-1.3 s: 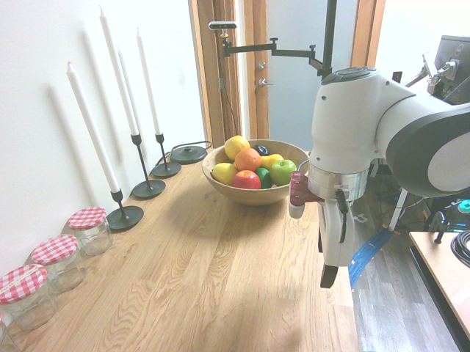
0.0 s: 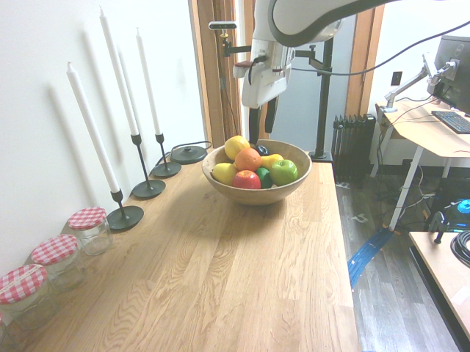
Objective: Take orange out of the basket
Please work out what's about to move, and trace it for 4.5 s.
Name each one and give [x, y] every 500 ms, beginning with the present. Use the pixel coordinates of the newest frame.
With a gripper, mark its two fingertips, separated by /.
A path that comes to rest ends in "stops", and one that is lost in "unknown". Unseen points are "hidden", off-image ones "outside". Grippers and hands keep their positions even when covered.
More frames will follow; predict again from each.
orange: [248, 161] [248, 161] [248, 161] [249, 161] [250, 161] [248, 159] [229, 123] [225, 157] [227, 210] [229, 263]
gripper: [267, 130]/[255, 140] [267, 127]/[253, 134] [263, 153]/[250, 162] [256, 153]/[244, 162] [252, 155]/[240, 164] [251, 158]/[240, 166] [232, 116]/[222, 122] [197, 152]/[187, 165] [207, 222]/[197, 244] [227, 260]/[219, 284]

